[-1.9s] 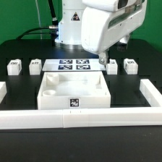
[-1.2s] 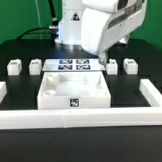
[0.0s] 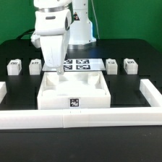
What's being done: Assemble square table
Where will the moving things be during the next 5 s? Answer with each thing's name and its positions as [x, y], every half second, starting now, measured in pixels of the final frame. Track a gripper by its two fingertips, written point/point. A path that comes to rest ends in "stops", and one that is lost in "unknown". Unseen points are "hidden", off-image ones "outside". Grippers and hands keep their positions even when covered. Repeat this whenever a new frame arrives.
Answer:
white square tabletop: [74, 90] [74, 90] [74, 90] [71, 90] [70, 90] [97, 94] [118, 96] stops
gripper: [61, 73]/[63, 61] [66, 77]/[68, 68] [68, 80]/[69, 73] [68, 77]/[69, 76] [68, 77]/[68, 76] [85, 80]/[85, 79] [105, 84]/[105, 83] [106, 87]/[104, 80] [106, 89]/[103, 79] [107, 87]/[105, 77] [125, 68]/[132, 60]

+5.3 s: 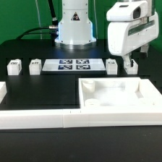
white table leg: [131, 66] [131, 66] [131, 66] [131, 66] [131, 66] [131, 66] [131, 66] [132, 66] [132, 61] [132, 44] [135, 41]
gripper: [131, 66]/[142, 59] [129, 64]/[149, 59] [129, 61]/[151, 59] [127, 64]/[148, 61] [125, 62]/[145, 59] [126, 65]/[146, 62] [124, 66]/[143, 65] [129, 66]/[138, 65] [129, 65]/[138, 65] [129, 41]/[138, 40] [131, 41]/[141, 39]

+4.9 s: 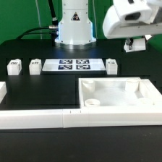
white table leg: [135, 45] [138, 26] [146, 39] [147, 50] [148, 62] [149, 73] [148, 82] [148, 85] [149, 85] stops
gripper: [131, 44]/[141, 43] [131, 21]/[143, 20] [137, 33]/[150, 31] [144, 42]/[158, 40] [140, 53]/[153, 51] [140, 67]/[154, 64] [139, 76]/[153, 74] [139, 79]/[153, 77] [135, 80]/[156, 77] [131, 81]/[161, 76] [136, 78]/outside

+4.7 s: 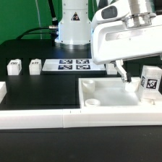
white table leg: [150, 85] [150, 85] [150, 85] [150, 85] [149, 85] [147, 85] stops
gripper: [131, 81]/[161, 76] [139, 76]/outside [135, 81]/outside [134, 81]/outside [138, 81]/outside [141, 80]/[156, 79] [140, 80]/[153, 82] [141, 80]/[149, 83] [138, 79]/outside [138, 82]/outside [142, 82]/[161, 80]

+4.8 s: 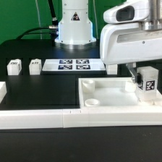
gripper: [140, 82]/outside [142, 82]/[157, 81] [144, 81]/[154, 83] [144, 80]/[156, 84] [136, 81]/outside [131, 84]/[161, 80] [139, 83]/[154, 82] [139, 81]/[152, 83] [142, 81]/[149, 84] [134, 80]/outside [132, 83]/outside

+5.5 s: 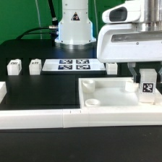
gripper: [140, 82]/[156, 82] [141, 78]/[154, 81] [143, 81]/[149, 85] [145, 80]/[155, 85] [138, 81]/outside [134, 83]/outside [141, 82]/[156, 83] [142, 81]/[151, 85] [141, 80]/[151, 86] [135, 84]/outside [133, 85]/outside

